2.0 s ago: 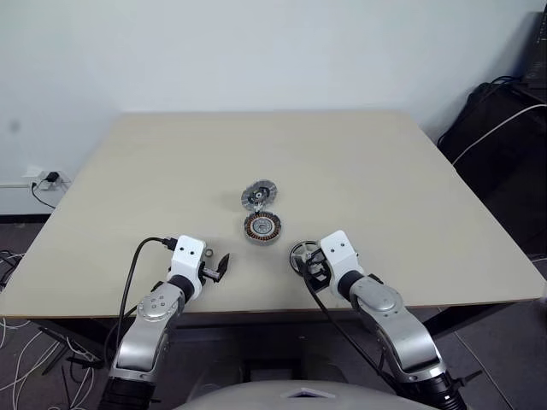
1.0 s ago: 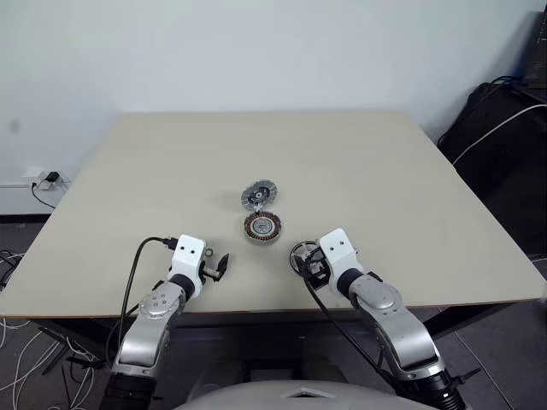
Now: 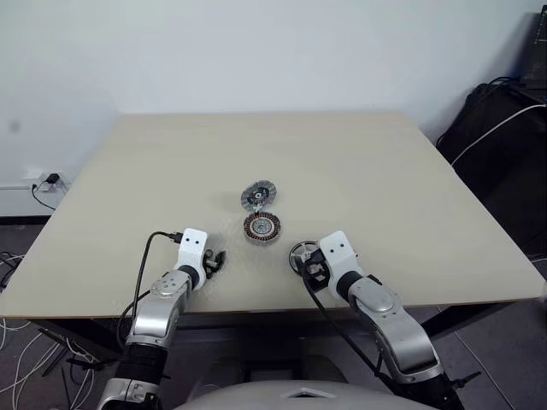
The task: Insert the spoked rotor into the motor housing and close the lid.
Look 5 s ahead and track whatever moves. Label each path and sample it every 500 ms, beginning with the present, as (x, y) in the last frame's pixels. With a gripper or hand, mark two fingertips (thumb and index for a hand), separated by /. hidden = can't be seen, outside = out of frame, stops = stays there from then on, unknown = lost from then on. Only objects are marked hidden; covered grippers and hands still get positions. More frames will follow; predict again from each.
small metal bearing ring: (209, 253) hidden hidden hidden hidden (262, 225) (262, 225) hidden hidden hidden hidden
left gripper: (204, 251)/(224, 252) (206, 252)/(215, 254) (257, 220)/(265, 222) (261, 222)/(268, 224) (256, 221)/(266, 224) (236, 209)/(256, 214) (217, 234)/(244, 241) (223, 249)/(249, 256) stops
right gripper: (309, 266)/(315, 262) (309, 266)/(315, 262) (308, 263)/(314, 260) (308, 263)/(314, 260) (308, 263)/(314, 259) (307, 261)/(312, 258) (278, 237)/(283, 234) (259, 228)/(264, 225) (255, 228)/(260, 224) stops

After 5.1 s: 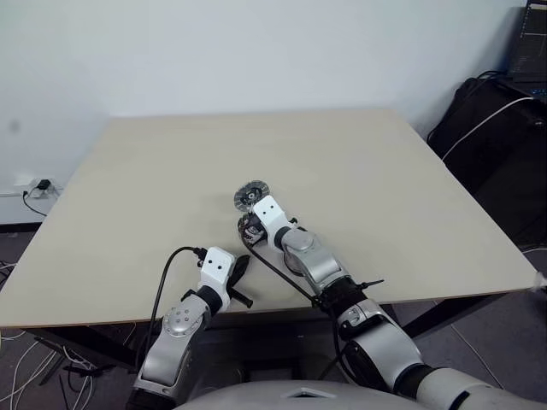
spoked rotor: (303, 258) (303, 258) (303, 258) (303, 258) (303, 258) (303, 258) (303, 258) (303, 258) (303, 258) (303, 258) (295, 215)
right gripper: (253, 228)/(258, 225) (251, 229)/(257, 226) (254, 224)/(259, 220) (251, 228)/(256, 225) (256, 218)/(261, 214) (280, 227)/(284, 221) (297, 241)/(298, 232) (315, 255)/(313, 243) (320, 266)/(315, 255) (316, 270)/(315, 263) (309, 231)/(307, 222)

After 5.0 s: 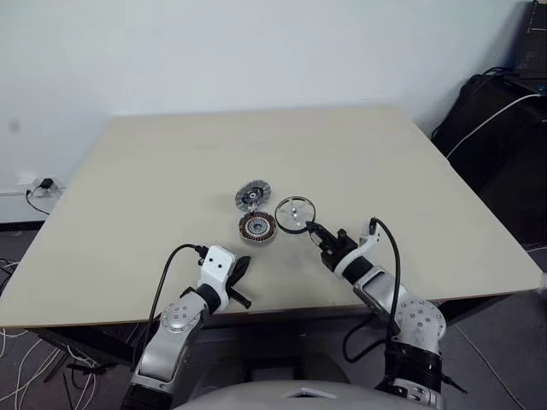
spoked rotor: (295, 215) (261, 210) (254, 221) stops
right gripper: (309, 231)/(307, 222) (275, 225)/(276, 216) (268, 233)/(266, 225) (276, 230)/(273, 221) (285, 225)/(282, 216) (278, 227)/(278, 219) (267, 230)/(270, 222) (256, 233)/(261, 225) (255, 237)/(256, 220) (255, 239)/(256, 216) (252, 242)/(256, 211)

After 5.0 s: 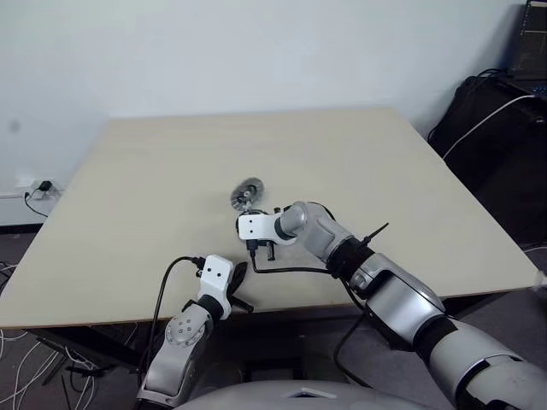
spoked rotor: (254, 225) (267, 223) (296, 233) (307, 250) (295, 246) (265, 243) (218, 237) (219, 239) (221, 240) hidden hidden
motor housing with copper coils: (254, 228) (267, 226) (296, 236) (307, 255) (295, 249) (265, 246) (218, 241) (219, 242) (221, 243) (268, 233) (277, 239)
round gray motor lid: (247, 194) (266, 199) (314, 209) (338, 231) (323, 229) (293, 224) (249, 214) (232, 213) (235, 208) (279, 199) (280, 205)
left gripper: (221, 255)/(247, 262) (223, 253)/(249, 260) (229, 251)/(254, 259) stops
right gripper: (252, 242)/(256, 211) (263, 240)/(270, 210) (285, 245)/(301, 221) (290, 256)/(304, 235) (274, 248)/(288, 236) (251, 245)/(262, 236) (222, 234)/(232, 228) (218, 231)/(232, 221) (199, 211)/(212, 193) (219, 208)/(232, 192) (244, 232)/(257, 212)
human hand: outside outside outside outside outside outside (369, 285)/(357, 271) (314, 258)/(301, 243) (238, 234)/(227, 215) (273, 228)/(263, 211) (374, 287)/(364, 269)

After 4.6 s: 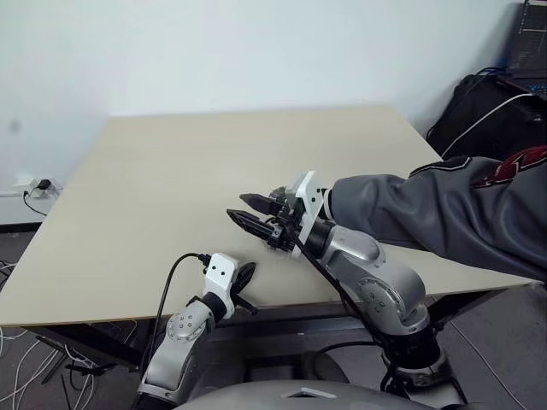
spoked rotor: hidden hidden (280, 240) (282, 239) (283, 239) (286, 238) (293, 238) (303, 241) (302, 242) (290, 244) (286, 245)
motor housing with copper coils: (274, 235) (277, 240) (280, 243) (282, 243) (283, 243) (286, 242) (293, 242) (303, 245) (302, 246) (290, 247) (286, 249)
round gray motor lid: (285, 201) (279, 206) (278, 208) (281, 209) (282, 209) (290, 210) (311, 215) (330, 224) (333, 229) (318, 228) (313, 232)
right gripper: (227, 210)/(239, 196) (249, 237)/(261, 216) (268, 254)/(277, 227) (278, 255)/(283, 226) (280, 255)/(285, 226) (284, 255)/(288, 225) (289, 255)/(297, 225) (294, 256)/(308, 230) (288, 254)/(304, 233) (272, 253)/(287, 235) (247, 241)/(263, 231)
human hand: (280, 228)/(270, 212) (398, 302)/(387, 284) (468, 346)/(457, 327) outside outside outside outside outside outside outside outside

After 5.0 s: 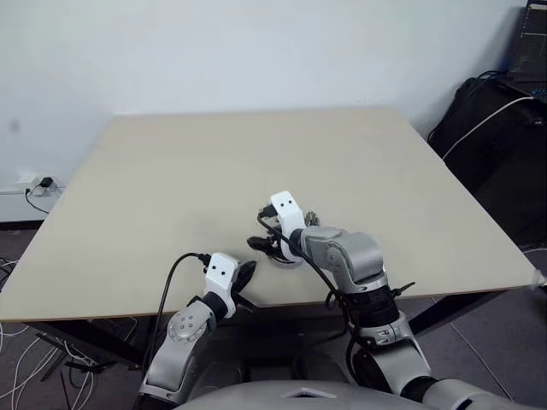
round gray motor lid: (313, 232) (313, 232) (313, 232) (313, 232) (309, 231) (296, 238) (287, 244) stops
left gripper: (231, 254)/(256, 261) (231, 255)/(256, 264) (231, 256)/(256, 265) (231, 254)/(256, 262) (228, 254)/(253, 262) (224, 254)/(249, 262) (222, 254)/(247, 262) (221, 251)/(246, 258) (223, 246)/(248, 252) stops
right gripper: (247, 241)/(263, 231) (307, 207)/(339, 201) (350, 216)/(397, 213) (329, 231)/(372, 226) (304, 232)/(342, 221) (285, 240)/(319, 226) (276, 245)/(307, 231) (282, 246)/(306, 230) (281, 250)/(299, 229) (275, 253)/(293, 230) (278, 251)/(294, 231)

